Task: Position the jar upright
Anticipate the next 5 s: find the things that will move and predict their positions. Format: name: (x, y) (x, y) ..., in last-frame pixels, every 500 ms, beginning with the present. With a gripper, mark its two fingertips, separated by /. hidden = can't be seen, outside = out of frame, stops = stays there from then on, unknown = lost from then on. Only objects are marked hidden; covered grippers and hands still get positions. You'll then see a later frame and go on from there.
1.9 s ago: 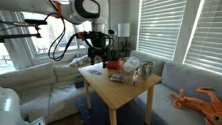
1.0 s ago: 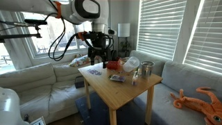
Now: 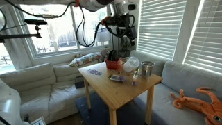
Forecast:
gripper: (133, 46)/(124, 44) (136, 45)/(127, 43) (137, 46)/(128, 43) (142, 46)/(135, 43) (140, 52)/(133, 50) (139, 54)/(133, 51) (139, 57)/(136, 52) (138, 61)/(135, 57) (138, 62)/(135, 57) (139, 61)/(137, 55) (136, 66)/(134, 60)

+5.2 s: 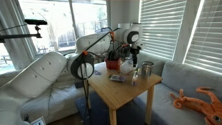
translucent plastic jar: (128, 66) (125, 65) (122, 65) (124, 63) (120, 54) (113, 52) (112, 52) (111, 52) (109, 52) (107, 53) (108, 58)
gripper: (134, 67)/(134, 62) (132, 69)/(132, 66) (131, 67)/(131, 66) (133, 64)/(133, 64) (128, 51)/(128, 51) (117, 47)/(118, 47) (115, 46)/(115, 46) (116, 47)/(116, 47) (111, 45)/(111, 44) (103, 46)/(104, 46) (103, 50)/(104, 50)

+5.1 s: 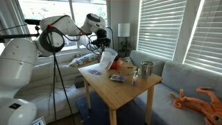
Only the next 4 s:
translucent plastic jar: (108, 59) (110, 58) (112, 57) (113, 57) (113, 59) (113, 61) (113, 62) (112, 63) (110, 64)
gripper: (103, 50)/(104, 50) (104, 50)/(104, 50) (108, 47)/(109, 47) (108, 48)/(108, 48) (108, 53)/(108, 52) (107, 60)/(107, 60) (107, 60)/(107, 59) (106, 55)/(106, 55) (104, 60)/(105, 59)

